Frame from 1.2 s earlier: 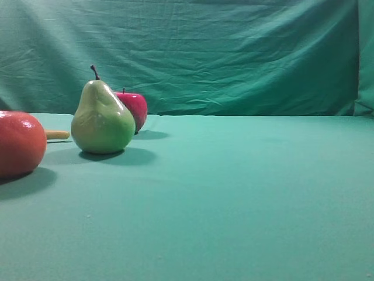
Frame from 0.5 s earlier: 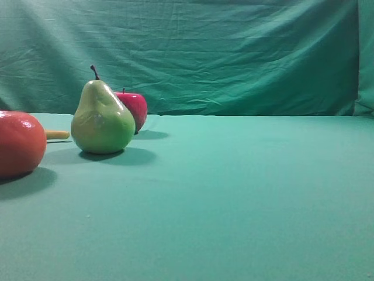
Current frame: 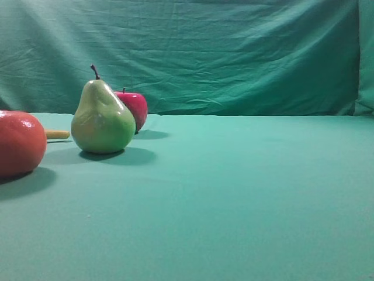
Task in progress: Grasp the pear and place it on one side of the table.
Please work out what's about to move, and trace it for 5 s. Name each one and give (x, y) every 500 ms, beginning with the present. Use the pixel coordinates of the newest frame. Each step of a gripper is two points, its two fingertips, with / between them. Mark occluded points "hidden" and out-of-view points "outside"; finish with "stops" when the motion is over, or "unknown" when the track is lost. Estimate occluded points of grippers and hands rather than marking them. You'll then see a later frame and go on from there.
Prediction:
green pear: (103, 118) (103, 118) (103, 118) (103, 118) (103, 118) (133, 77) (183, 38) (293, 80) (359, 109) (360, 120) (360, 121)
black robot gripper: outside outside (216, 25)/(224, 29) (129, 57)/(171, 57) (78, 93)/(143, 90) (103, 71)/(164, 66) (157, 46)/(206, 39) (269, 91)/(311, 86) (333, 119)/(373, 115) (329, 122)/(373, 117) outside

